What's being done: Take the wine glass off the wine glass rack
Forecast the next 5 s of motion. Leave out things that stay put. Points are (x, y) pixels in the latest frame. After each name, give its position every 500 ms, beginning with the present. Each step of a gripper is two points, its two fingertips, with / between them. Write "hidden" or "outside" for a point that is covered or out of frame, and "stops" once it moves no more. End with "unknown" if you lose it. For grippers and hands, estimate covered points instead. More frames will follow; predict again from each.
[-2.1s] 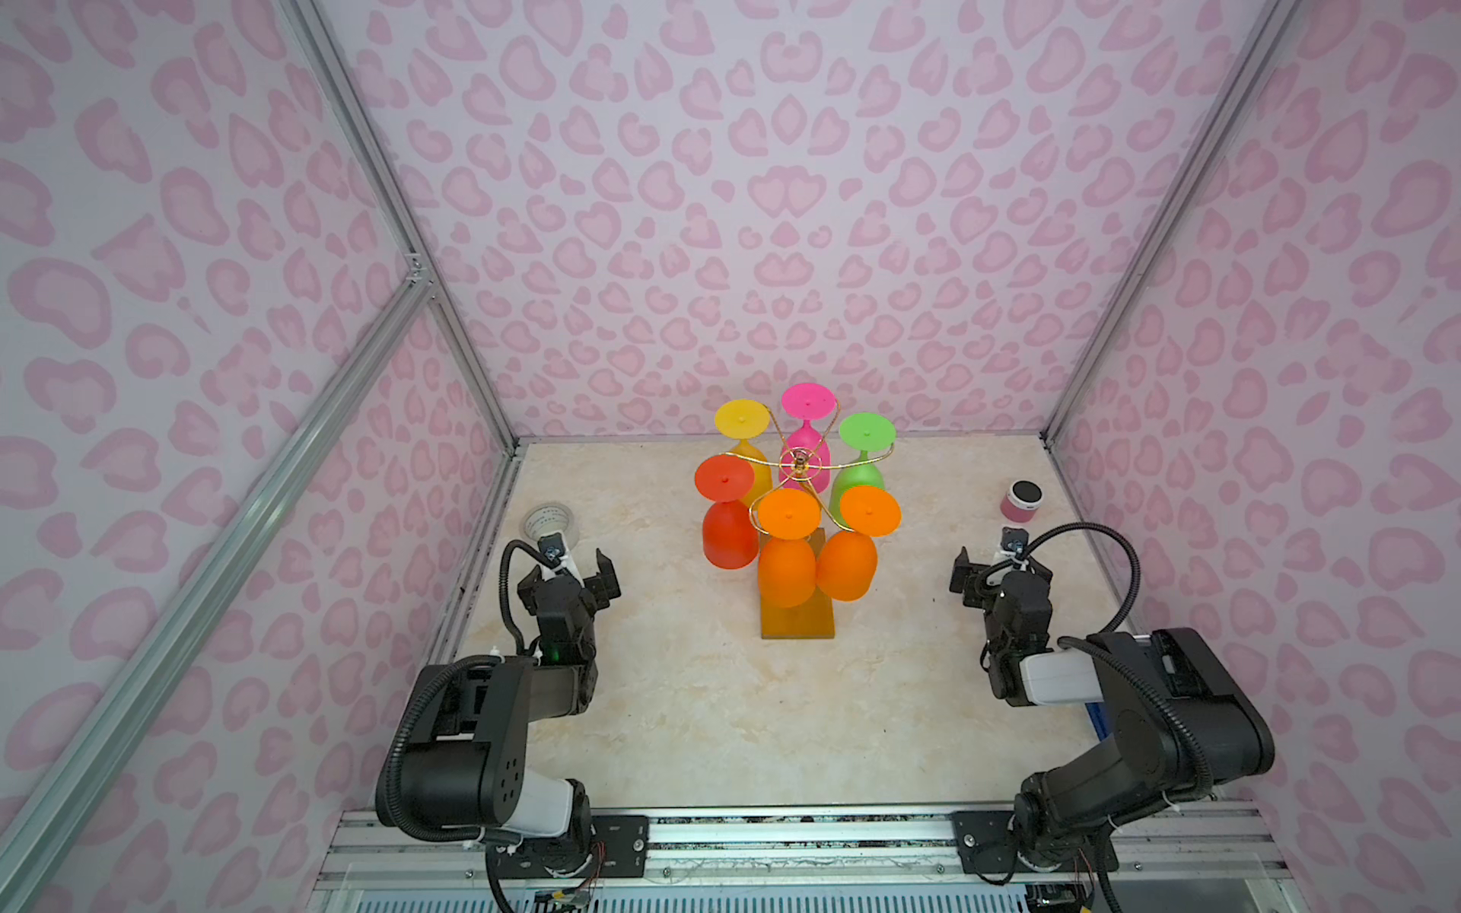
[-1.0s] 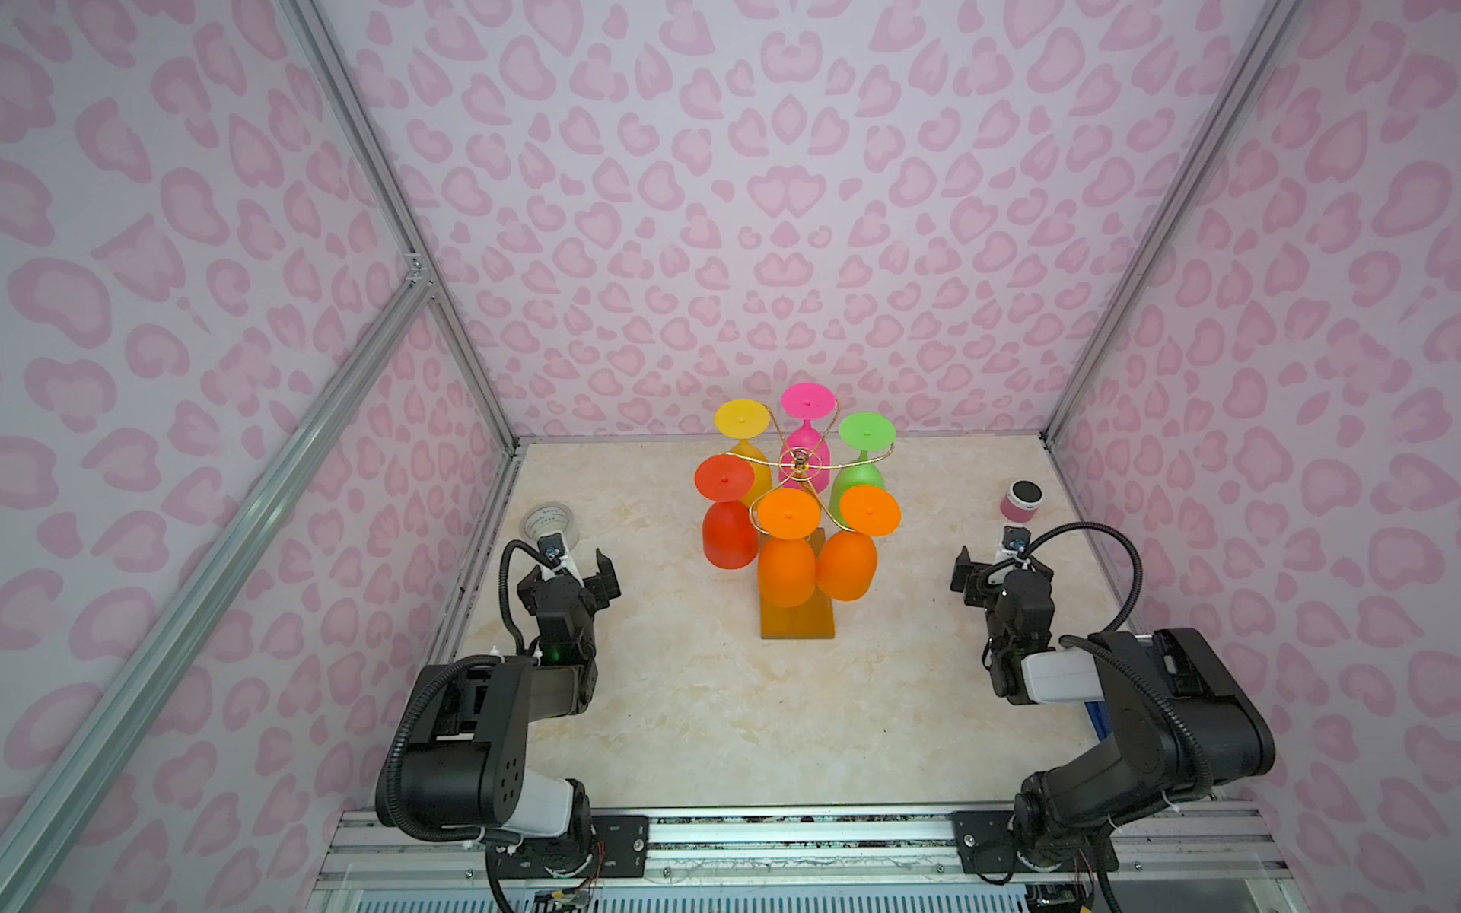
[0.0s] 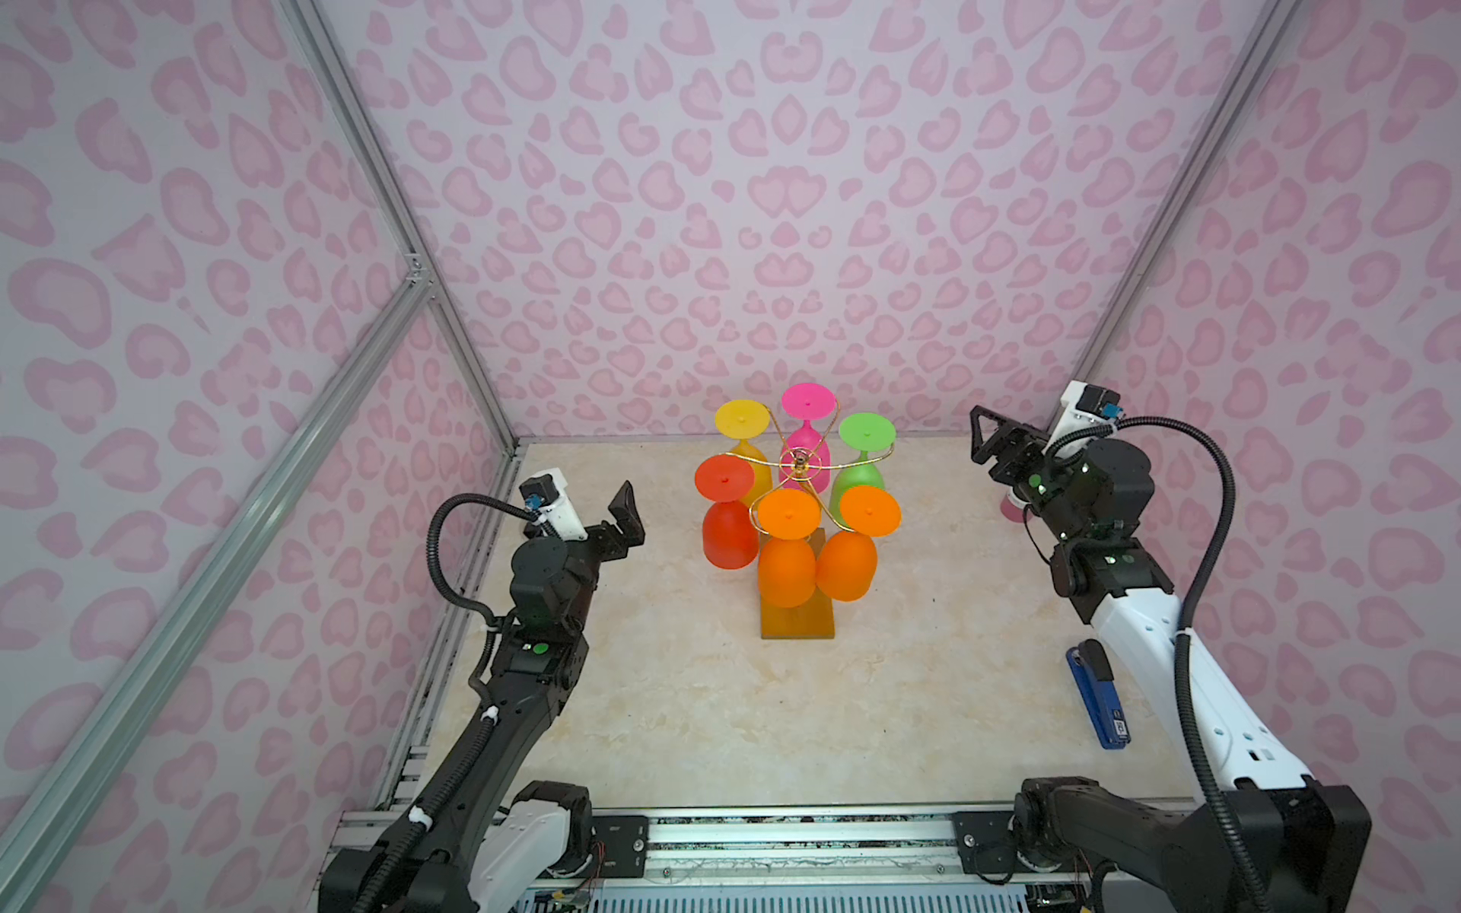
green wine glass: (858, 472) (858, 472) (858, 472) (858, 472) (860, 472) (865, 468) (870, 463) (872, 450) (868, 450) (876, 450) (880, 451)
robot's left gripper: (567, 496)/(627, 484) (585, 499)/(642, 489) (592, 503)/(648, 492) stops
robot's right gripper: (976, 412)/(1018, 429) (903, 396)/(924, 408) (879, 411)/(898, 420) (878, 419)/(894, 426) (877, 424)/(891, 430) (879, 422)/(890, 427) (875, 423)/(880, 425) (874, 420)/(875, 420) (875, 418)/(875, 418) (895, 412)/(895, 413) (905, 420)/(905, 420)

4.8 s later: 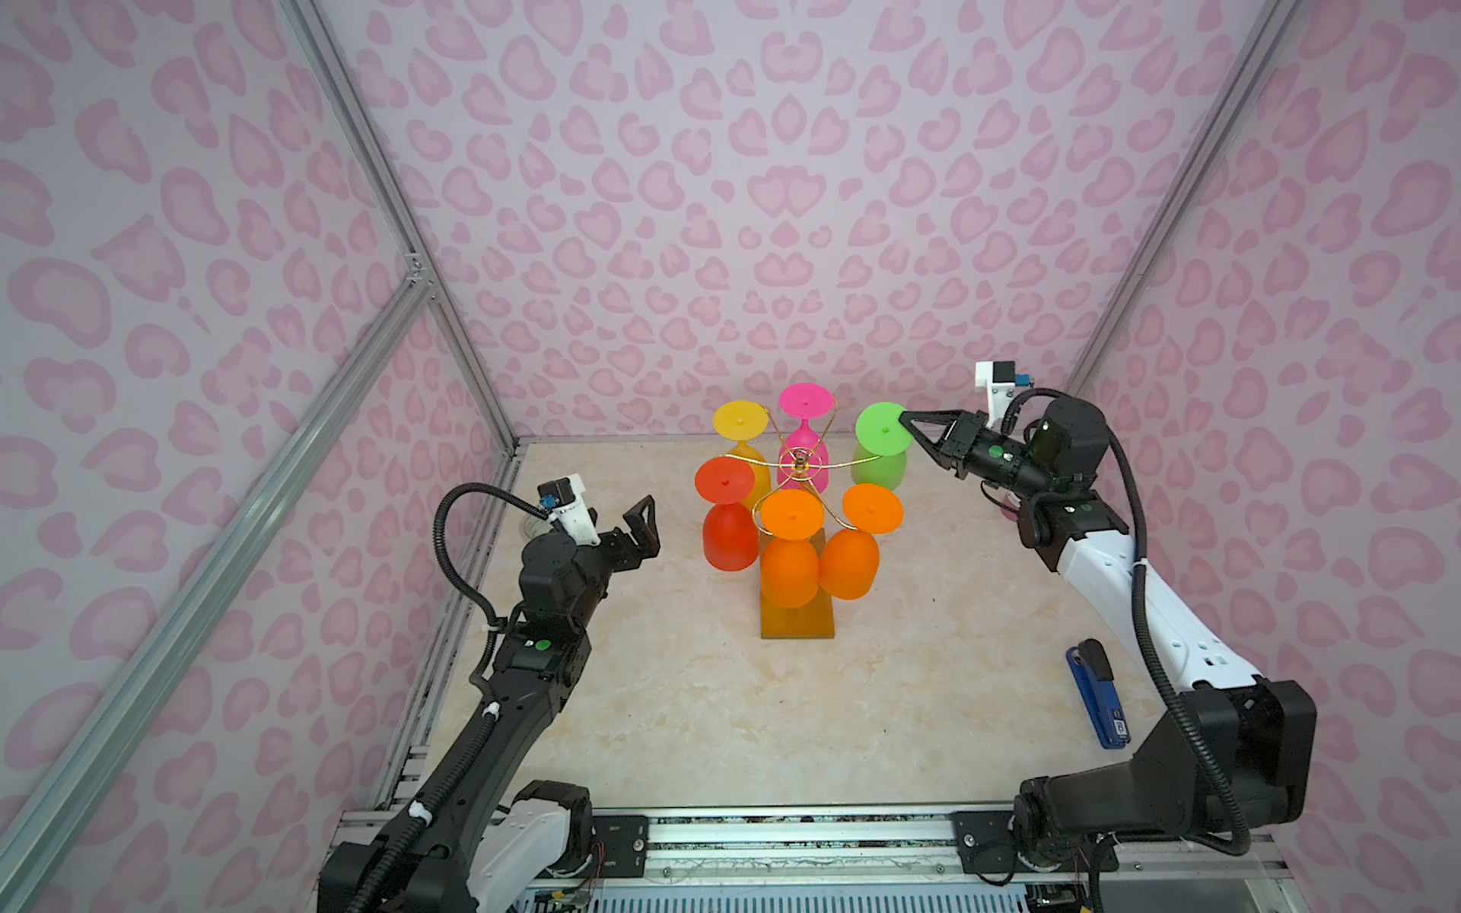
green wine glass: (881, 450) (879, 454) (863, 461) (853, 444) (876, 423) (930, 390) (891, 371) (824, 370) (797, 374) stops
robot's left gripper: (596, 510)/(651, 500) (596, 511)/(651, 500) (596, 513)/(651, 501) (594, 515)/(649, 504) (591, 514)/(647, 504) (587, 475)/(644, 471) (675, 404)/(706, 417) (738, 367)/(729, 376) (759, 381)/(748, 392) (755, 387)/(750, 393) (751, 393)/(750, 395)
robot's right gripper: (903, 416)/(903, 416) (902, 423)/(902, 423) (883, 427)/(883, 427) (870, 406)/(870, 406) (898, 387)/(898, 387) (969, 364)/(969, 365) (956, 346)/(956, 346) (885, 351)/(884, 351) (860, 352)/(860, 352) (866, 339)/(866, 339) (884, 330)/(867, 336)

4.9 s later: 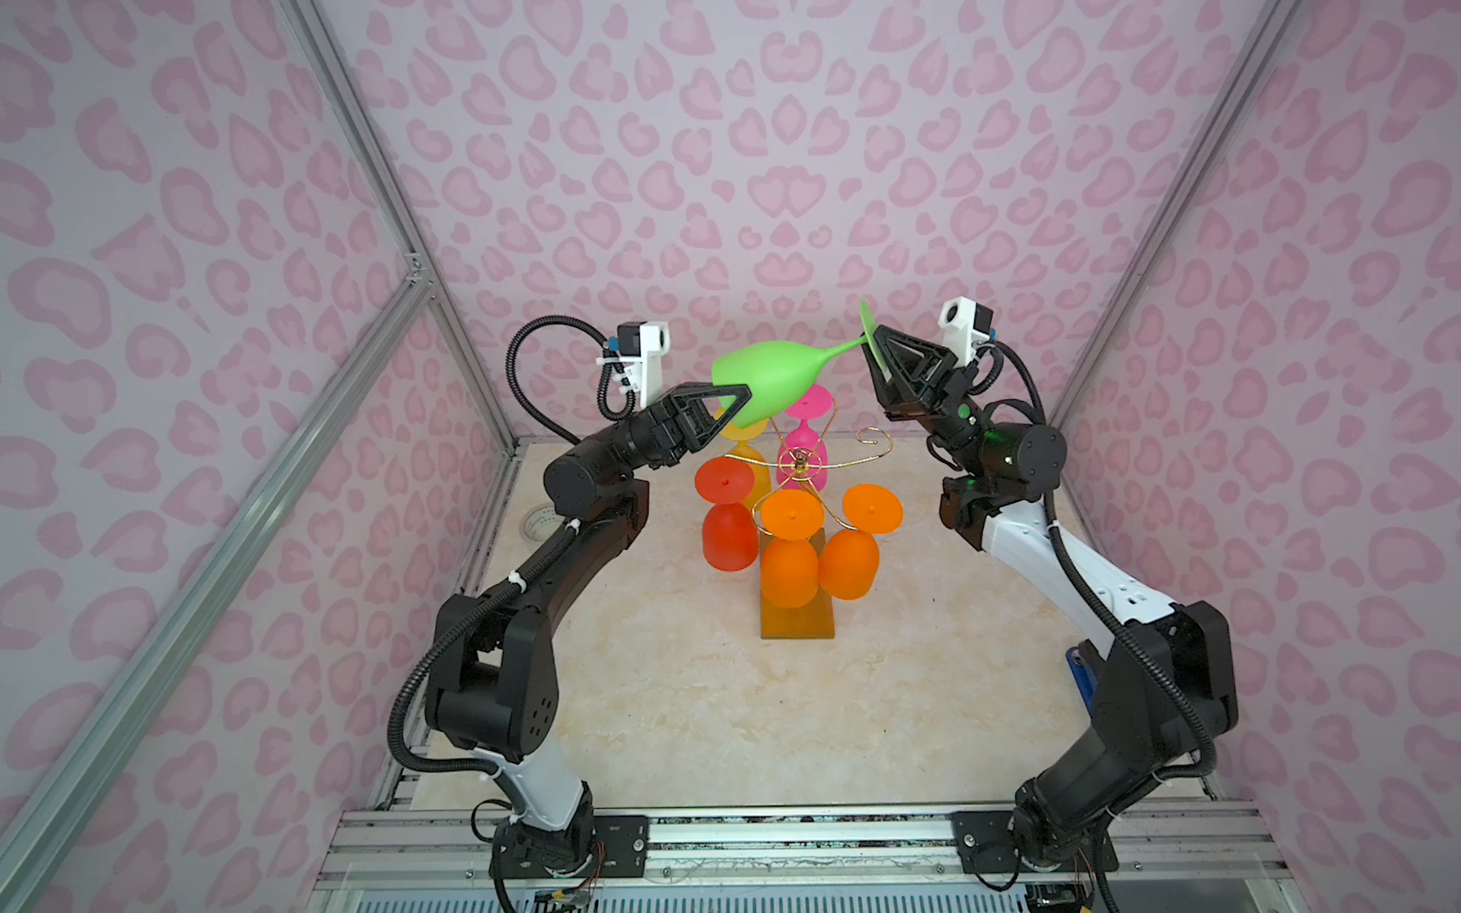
green wine glass: (785, 372) (806, 404) (849, 516) (834, 606) (822, 678) hidden hidden hidden (801, 698) stops
robot's left gripper: (749, 390)/(748, 392) (768, 431)/(767, 434) (818, 539)/(819, 543) (823, 662)/(824, 666) (812, 701)/(813, 705) (804, 717)/(805, 722) (799, 715)/(803, 731) (806, 663)/(820, 706) (727, 543)/(767, 580) (641, 475)/(696, 492) (646, 474)/(700, 491)
robot's right gripper: (878, 330)/(865, 335) (934, 335)/(912, 342) (975, 373)/(977, 386) (955, 435)/(968, 449) (955, 455)/(970, 470) (949, 463)/(964, 479) (947, 463)/(962, 479) (949, 462)/(964, 478) (929, 467)/(939, 481) (904, 485)/(910, 495) (885, 497)/(890, 503)

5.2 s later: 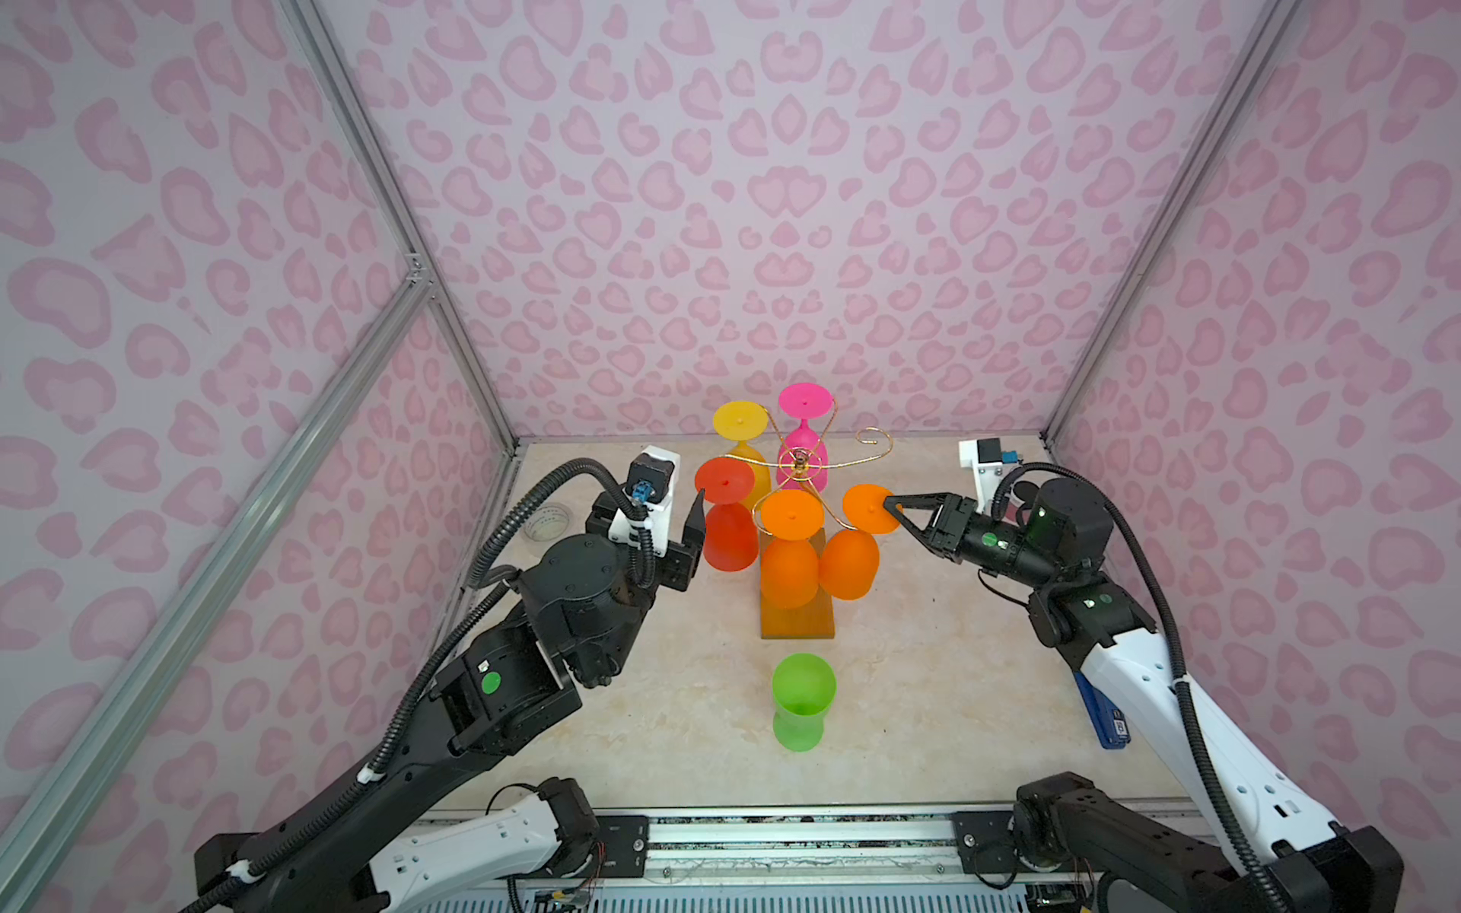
orange wine glass: (856, 546) (860, 535) (861, 526) (855, 528) (849, 527) (845, 521) (844, 512) (854, 499) (887, 488) (957, 470) (993, 421)
robot's left gripper: (648, 473)/(702, 491) (654, 474)/(707, 492) (655, 474)/(708, 493) (652, 472)/(714, 493) (647, 469)/(725, 495) (653, 471)/(734, 500) (652, 476)/(733, 505) (650, 479)/(730, 508) (656, 480)/(735, 510) (684, 465)/(754, 495) (735, 435)/(775, 463)
robot's right gripper: (885, 501)/(888, 505) (889, 504)/(890, 504) (887, 498)/(887, 498) (888, 498)/(888, 498) (876, 503)/(876, 504) (871, 488)/(871, 488) (866, 479)/(866, 479) (872, 466)/(872, 466) (915, 464)/(915, 464) (996, 452)/(996, 452) (1046, 415)/(1045, 415)

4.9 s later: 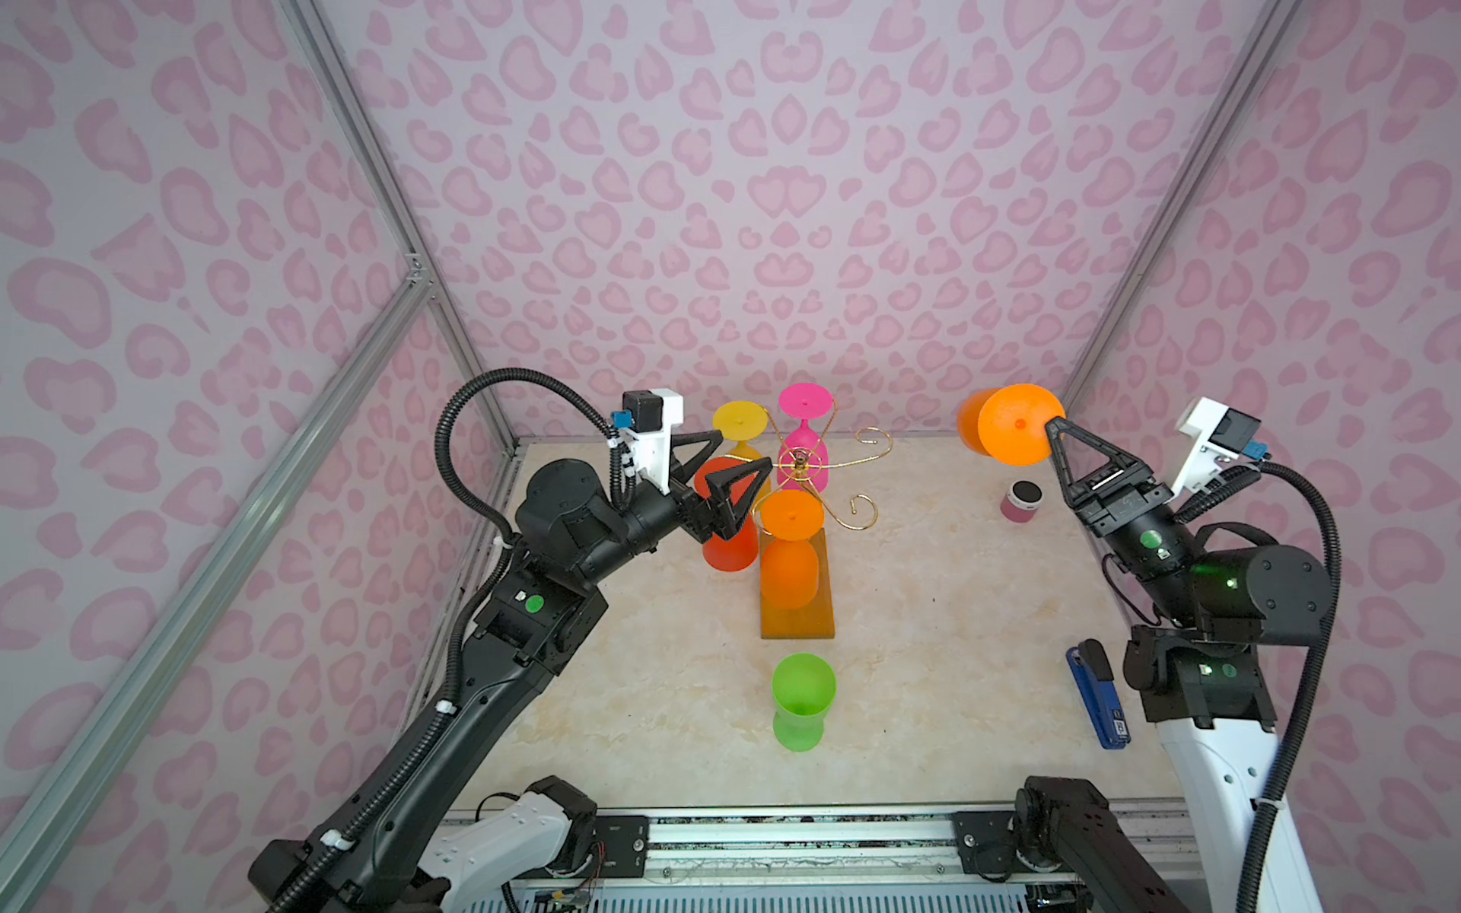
orange wine glass: (1009, 425) (903, 403) (840, 397) (815, 396) (803, 393) (798, 394) (793, 404) (798, 436) (760, 529) (708, 604) (680, 635)
robot's left gripper: (722, 436)/(770, 463) (776, 431)/(790, 463) (752, 408)/(763, 430) (753, 405)/(762, 423) (758, 409)/(761, 423) (759, 415)/(761, 422) (762, 426)/(762, 428) (761, 455)/(761, 457) (730, 555)/(731, 557) (692, 630)/(694, 632) (675, 649)/(677, 651)
robot's right gripper: (1050, 420)/(1050, 420) (960, 397)/(960, 397) (910, 394)/(910, 394) (898, 392)/(897, 392) (887, 384)/(886, 384) (888, 374)/(887, 374) (882, 364)/(871, 368) (932, 361)/(913, 366) (975, 372)/(959, 376) (975, 380)/(962, 385) (967, 406)/(969, 412)

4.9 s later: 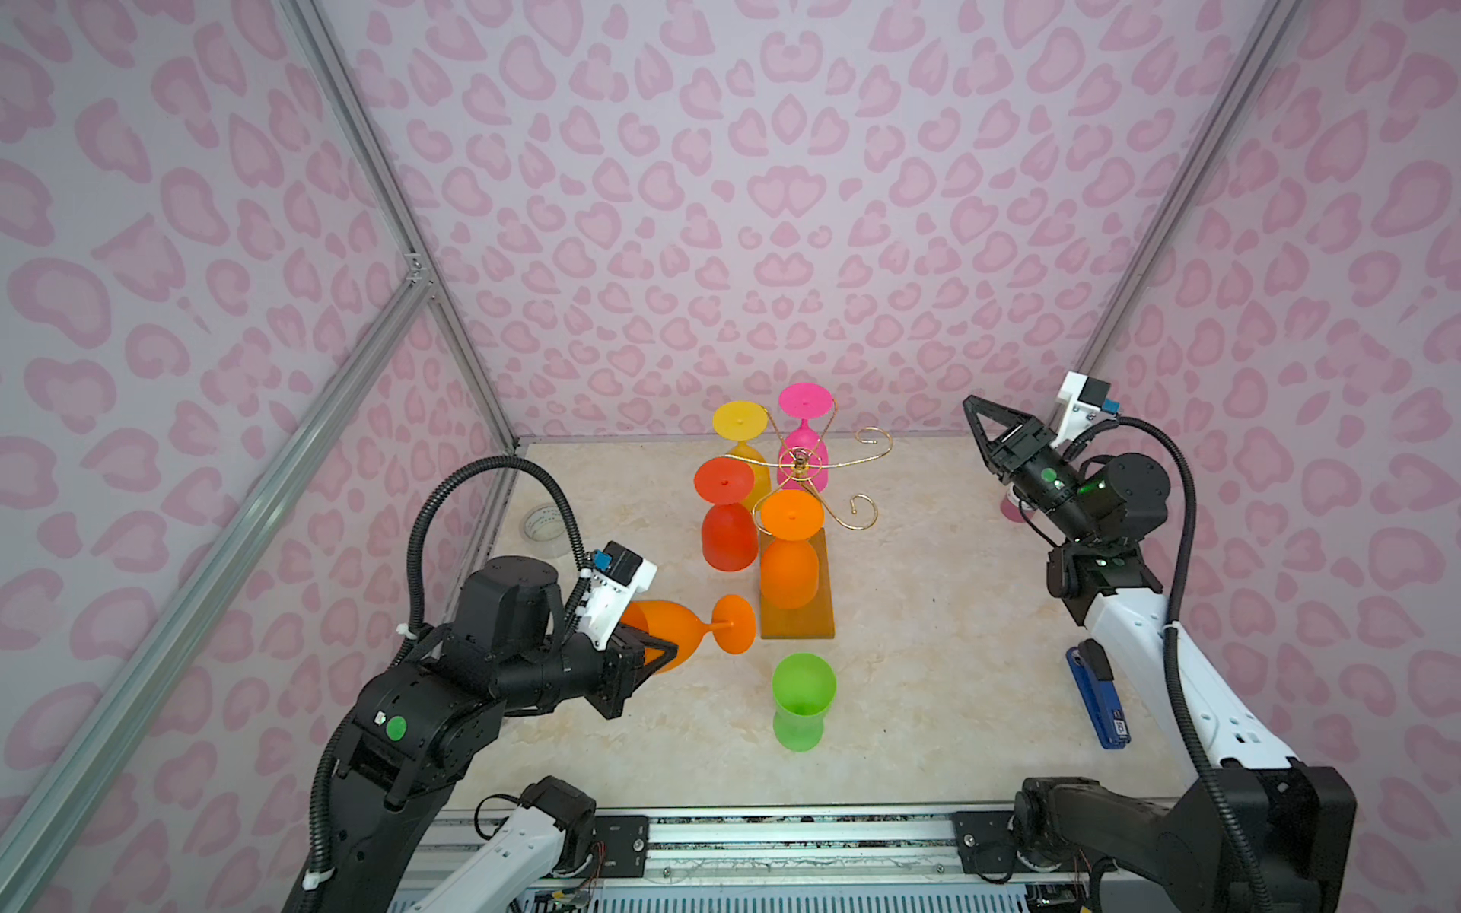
orange wine glass: (678, 630) (691, 665) (699, 678) stops
robot's left gripper: (674, 647)/(676, 649) (692, 679)/(695, 681) (710, 692)/(712, 694) (717, 691)/(722, 694) (722, 672)/(748, 691) (688, 611)/(735, 643) (618, 519)/(690, 544) (631, 501)/(704, 526) stops
robot's right gripper: (968, 398)/(968, 404) (961, 432)/(965, 438) (965, 439)/(971, 446) (967, 440)/(973, 447) (970, 441)/(975, 448) (968, 439)/(974, 444) (855, 473)/(864, 472) (819, 511)/(829, 509) (808, 509)/(818, 508) (802, 514)/(809, 513) (801, 513)/(802, 513)

